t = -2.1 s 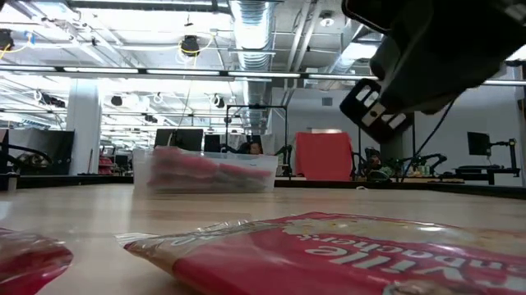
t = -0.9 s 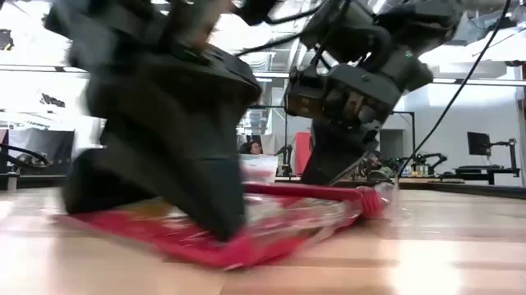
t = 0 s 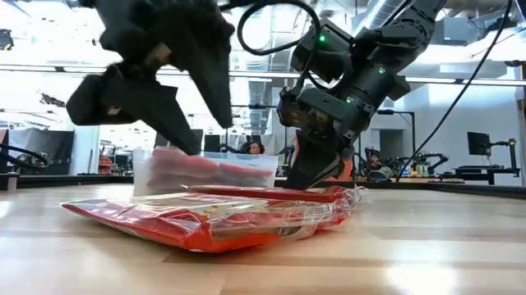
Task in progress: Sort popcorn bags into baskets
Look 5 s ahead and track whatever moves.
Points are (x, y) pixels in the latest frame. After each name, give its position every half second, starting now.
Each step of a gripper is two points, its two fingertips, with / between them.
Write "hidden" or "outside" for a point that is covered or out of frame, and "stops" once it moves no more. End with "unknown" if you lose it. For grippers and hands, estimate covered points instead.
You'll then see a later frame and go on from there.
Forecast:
red popcorn bag: (274, 199) (272, 199) (271, 198) (276, 196) (301, 195) (317, 144) (258, 105) (225, 120) (222, 143) (227, 154) (229, 162)
robot's left gripper: (202, 151)/(229, 126) (192, 181)/(239, 157) (198, 200)/(242, 173) (222, 204)/(256, 180) (247, 193)/(248, 192) (269, 133)/(269, 133) (224, 72)/(224, 72) (199, 98)/(199, 97) (204, 125)/(204, 125) (209, 136)/(212, 134) (206, 130)/(220, 118)
robot's right gripper: (291, 198)/(292, 198) (291, 198)/(292, 199) (287, 196)/(288, 196) (282, 192)/(282, 192) (285, 186)/(285, 187) (320, 92)/(320, 92) (333, 89)/(333, 90) (325, 111)/(326, 111) (321, 128)/(322, 129) stops

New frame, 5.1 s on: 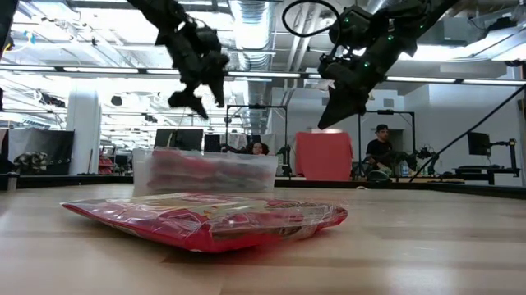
red popcorn bag: (207, 220) (207, 220) (207, 220) (207, 220) (204, 211) (203, 203) (212, 200) (220, 198) (218, 181) (201, 143) (183, 105)
robot's left gripper: (208, 121)/(222, 109) (180, 57)/(191, 36) (151, 26)/outside (113, 75)/(152, 16) (92, 146)/(143, 76) (134, 190)/(168, 153) (142, 214)/(176, 184) (160, 213)/(186, 194) (180, 199)/(180, 198) (228, 95)/(228, 95) (174, 52)/(175, 52)
robot's right gripper: (319, 127)/(320, 127) (301, 101)/(301, 102) (280, 107)/(279, 109) (244, 163)/(244, 164) (235, 201)/(235, 202) (232, 200)/(233, 201) (231, 199)/(232, 200) (231, 199)/(232, 200) (252, 168)/(252, 170) (291, 62)/(291, 64) (303, 74)/(303, 75)

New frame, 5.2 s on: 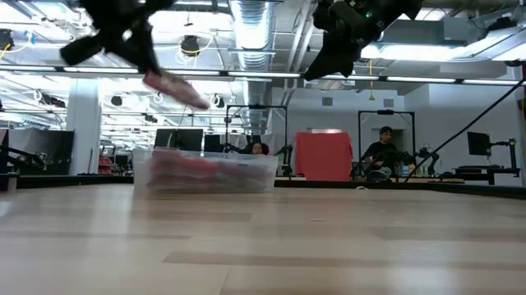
red popcorn bag: (176, 89) (176, 122) (176, 148) (178, 149) (181, 152) (181, 156) stops
robot's left gripper: (164, 71)/(164, 71) (155, 116)/(155, 116) (159, 133)/(159, 133) (155, 136)/(162, 132) (153, 134)/(168, 121) (174, 123)/(175, 122) (159, 153)/(159, 153) (154, 156)/(154, 156) (166, 130)/(168, 128) (171, 60)/(172, 59) (155, 39)/(155, 37)
robot's right gripper: (306, 77)/(306, 78) (305, 77)/(306, 78) (305, 77)/(306, 78) (305, 77)/(306, 78) (306, 80)/(307, 81) (306, 80)/(307, 81) (308, 84)/(308, 85) (308, 84)/(309, 85) (310, 76)/(310, 77) (365, 36)/(365, 37) (372, 66)/(372, 67)

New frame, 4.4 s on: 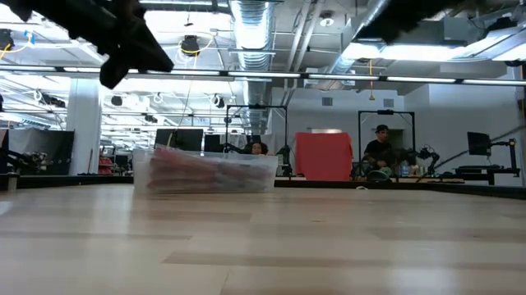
robot's left gripper: (174, 69)/(175, 67) (163, 43)/(162, 41) (133, 48)/(133, 46) (132, 62)/(131, 60) (132, 52)/(132, 50) (135, 54)/(135, 52) (133, 83)/(133, 81) stops
robot's right gripper: (353, 32)/(352, 32) (372, 60)/(372, 61) (374, 65)/(374, 67) (398, 82)/(398, 83) (411, 64)/(410, 67) (403, 90)/(403, 91) stops

